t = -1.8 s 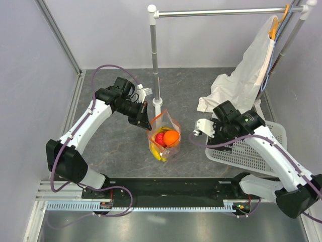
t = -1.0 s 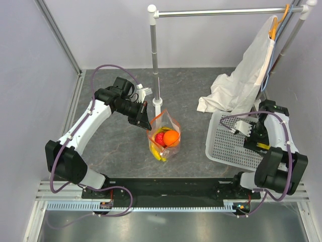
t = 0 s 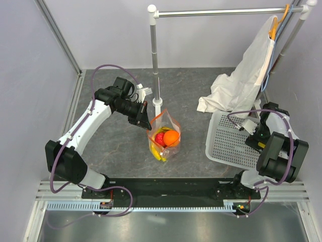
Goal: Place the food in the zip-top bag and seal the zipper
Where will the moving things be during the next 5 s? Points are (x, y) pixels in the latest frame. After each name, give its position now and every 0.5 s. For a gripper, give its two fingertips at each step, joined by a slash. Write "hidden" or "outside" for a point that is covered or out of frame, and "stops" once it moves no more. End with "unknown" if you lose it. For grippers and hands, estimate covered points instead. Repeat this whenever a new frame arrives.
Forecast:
yellow starfruit: (263, 146) (261, 147) (259, 149) (256, 154) (255, 155) (256, 156) (258, 156) (258, 156) (257, 155) (251, 153) (216, 133)
robot's right gripper: (264, 156)/(272, 143) (259, 154)/(266, 141) (258, 156)/(261, 146) (250, 155)/(251, 148) (251, 161)/(254, 146) (252, 159)/(253, 147) (249, 155)/(250, 143) (258, 159)/(261, 144) (261, 161)/(263, 150) (254, 156)/(254, 148) (219, 136)/(218, 128)

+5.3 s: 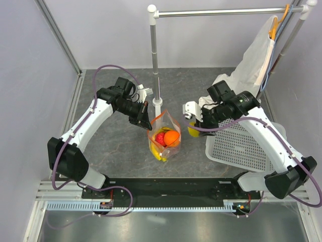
clear zip-top bag with orange zipper: (164, 136) (163, 136) (163, 136) (162, 136) (160, 136) (158, 139) (156, 143) (155, 145) (154, 145) (154, 142) (151, 143)
yellow starfruit: (195, 130) (179, 133) (163, 135) (156, 137) (156, 139) (158, 149) (160, 159) (157, 158) (157, 157) (157, 154) (159, 147)
orange: (172, 138) (171, 138) (171, 138) (170, 137) (169, 137) (165, 141) (160, 144) (158, 144) (159, 144) (158, 140) (152, 134)
red apple: (161, 140) hidden hidden hidden hidden hidden (148, 148) (147, 145) hidden (148, 146) (146, 148)
yellow bananas: (157, 147) (157, 147) (156, 147) (155, 147) (154, 147) (151, 149) (149, 152) (148, 153) (148, 153) (146, 153) (148, 156)
robot's left gripper: (152, 129)/(152, 129) (152, 129)/(152, 129) (150, 126)/(150, 126) (147, 125)/(147, 125) (144, 126)/(144, 126) (150, 135)/(150, 135) (144, 134)/(147, 141) (146, 131)/(144, 148) (152, 150)/(151, 152) (151, 141)/(151, 141) (153, 132)/(153, 132)
robot's right gripper: (199, 134)/(199, 125) (167, 125)/(167, 116) (160, 136)/(161, 128) (159, 128)/(164, 113) (171, 124)/(178, 118) (167, 117)/(167, 117) (155, 127)/(155, 127) (144, 126)/(144, 126) (141, 128)/(141, 128) (151, 110)/(155, 99) (181, 131)/(186, 115)

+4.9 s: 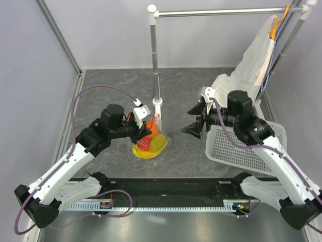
clear zip-top bag with orange zipper: (150, 139) (154, 155) (154, 160) (154, 161) (154, 159) (153, 152) (149, 149) stops
yellow starfruit: (158, 143) (163, 159) (164, 166) (164, 166) (164, 164) (164, 153) (160, 148) (160, 147) (156, 145) (152, 145) (152, 145)
orange: (151, 130) (153, 146) (153, 152) (153, 153) (152, 152) (149, 147) (148, 145) (147, 145) (143, 144) (138, 143) (138, 143)
red apple: (144, 144) (150, 161) (150, 167) (150, 168) (150, 167) (149, 160) (148, 158) stops
yellow bananas: (146, 152) (154, 169) (156, 176) (156, 176) (157, 175) (156, 170) (154, 168) stops
robot's left gripper: (152, 132)/(152, 132) (154, 142)/(154, 142) (154, 147)/(154, 147) (154, 148)/(154, 148) (153, 143)/(154, 150) (145, 138)/(146, 141) (142, 120)/(149, 127) (144, 124)/(152, 127) (145, 129)/(152, 132) (145, 123)/(152, 126) (148, 125)/(153, 127)
robot's right gripper: (182, 129)/(187, 113) (173, 135)/(176, 120) (166, 143)/(166, 136) (163, 145)/(164, 139) (164, 142)/(164, 142) (167, 132)/(167, 132) (170, 139)/(170, 136) (174, 140)/(177, 127) (175, 140)/(178, 126) (176, 143)/(179, 129) (176, 144)/(179, 130)

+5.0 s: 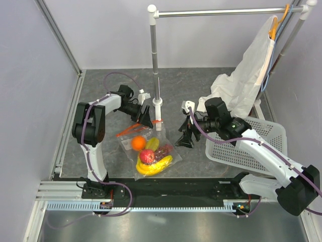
clear zip-top bag with orange zipper: (149, 149) (150, 150) (152, 154) (153, 159) (153, 160) (153, 160) (153, 159) (153, 159) (153, 160) (156, 160) (162, 158)
yellow starfruit: (152, 145) (153, 146) (155, 148) (157, 152) (157, 154) (157, 154) (158, 154) (159, 154) (160, 155) (163, 156) (169, 154)
orange: (138, 143) (139, 143) (142, 144) (143, 150) (143, 152) (142, 154) (142, 155) (142, 157) (141, 160) (141, 163) (146, 160)
red apple: (147, 156) (148, 157) (149, 160) (150, 166) (150, 168) (150, 168) (152, 168) (152, 169) (153, 169) (155, 169) (160, 166)
yellow bananas: (153, 167) (154, 168) (154, 171) (155, 176) (155, 177) (156, 177) (158, 176) (159, 176) (159, 176) (161, 176) (166, 175)
purple grapes: (163, 152) (164, 152) (165, 156) (166, 162) (167, 164) (167, 163) (169, 161) (170, 161) (170, 161) (173, 161) (178, 161)
robot's left gripper: (147, 125)/(153, 127) (152, 126)/(152, 126) (158, 133)/(158, 133) (157, 149)/(157, 149) (158, 148)/(158, 148) (150, 137)/(151, 144) (161, 128)/(163, 139) (171, 135)/(172, 143) (167, 142)/(167, 142) (145, 151)/(145, 151) (127, 155)/(127, 155)
robot's right gripper: (176, 144)/(179, 130) (176, 143)/(180, 130) (179, 138)/(183, 127) (176, 147)/(178, 136) (166, 148)/(167, 145) (164, 138)/(164, 138) (167, 141)/(167, 141) (168, 142)/(168, 142) (170, 143)/(170, 143) (176, 139)/(176, 139) (182, 135)/(182, 135)

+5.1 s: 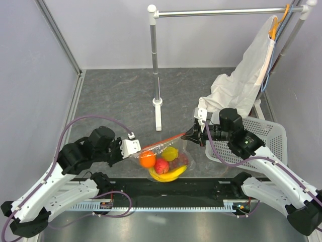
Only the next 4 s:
clear zip-top bag with orange zipper: (164, 158) (164, 157) (165, 157) (158, 141) (140, 127) (121, 123) (123, 135) (132, 150) (132, 150)
yellow starfruit: (170, 154) (172, 153) (172, 154) (167, 138) (150, 127) (131, 121) (130, 128) (142, 141) (142, 141)
orange: (147, 159) (148, 157) (149, 157) (144, 141) (128, 132) (112, 129) (116, 140) (125, 154) (125, 155)
red apple: (161, 166) (162, 165) (163, 165) (155, 146) (140, 136) (124, 130) hidden (126, 143) (126, 144)
yellow bananas: (167, 174) (168, 174) (169, 174) (159, 153) (142, 143) (120, 136) (110, 132) (118, 135) (117, 135)
purple grapes: (179, 161) (180, 162) (180, 162) (170, 144) hidden hidden hidden (134, 128) (133, 129)
robot's left gripper: (126, 154)/(126, 154) (142, 136)/(145, 150) (155, 145)/(155, 145) (155, 132)/(155, 132) (142, 117)/(142, 117) (107, 107)/(107, 107) (132, 146)/(132, 146) (145, 138)/(149, 149) (121, 111)/(133, 120)
robot's right gripper: (182, 136)/(182, 136) (182, 137)/(182, 137) (182, 137)/(182, 137) (181, 133)/(187, 119) (184, 130)/(192, 116) (184, 131)/(192, 117) (184, 132)/(192, 118) (186, 137)/(195, 121) (193, 137)/(206, 126)

